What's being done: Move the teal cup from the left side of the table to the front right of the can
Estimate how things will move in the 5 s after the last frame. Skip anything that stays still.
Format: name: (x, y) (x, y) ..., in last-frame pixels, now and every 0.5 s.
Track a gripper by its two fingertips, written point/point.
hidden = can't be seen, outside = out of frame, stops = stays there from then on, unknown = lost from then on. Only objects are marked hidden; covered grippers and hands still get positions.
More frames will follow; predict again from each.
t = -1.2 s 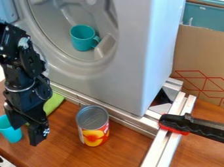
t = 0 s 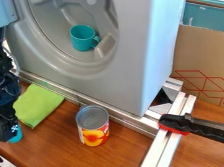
teal cup without handle: (9, 129) (9, 129) (9, 129) (9, 129) (8, 130) (12, 133) (36, 132) (60, 132) (82, 132) (99, 134) (115, 135)
can of peaches: (93, 126) (93, 126) (93, 126) (93, 126) (93, 126) (93, 126) (93, 126) (94, 126) (94, 125) (93, 122) (92, 120)
black robot gripper: (0, 126)/(4, 141) (0, 125)/(7, 139) (0, 123)/(10, 138) (1, 125)/(15, 140) (2, 129)/(21, 145) (12, 140)/(15, 145) (36, 139)/(40, 143) (60, 137)/(64, 141) (82, 137)/(85, 141) (99, 140)/(102, 144) (115, 142)/(119, 146)

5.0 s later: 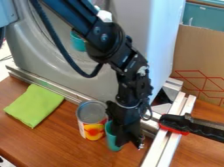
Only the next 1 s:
teal cup without handle: (115, 135) (114, 139) (109, 142)
black robot gripper: (115, 142)/(119, 146) (111, 141)/(120, 152) (86, 137)/(103, 156)

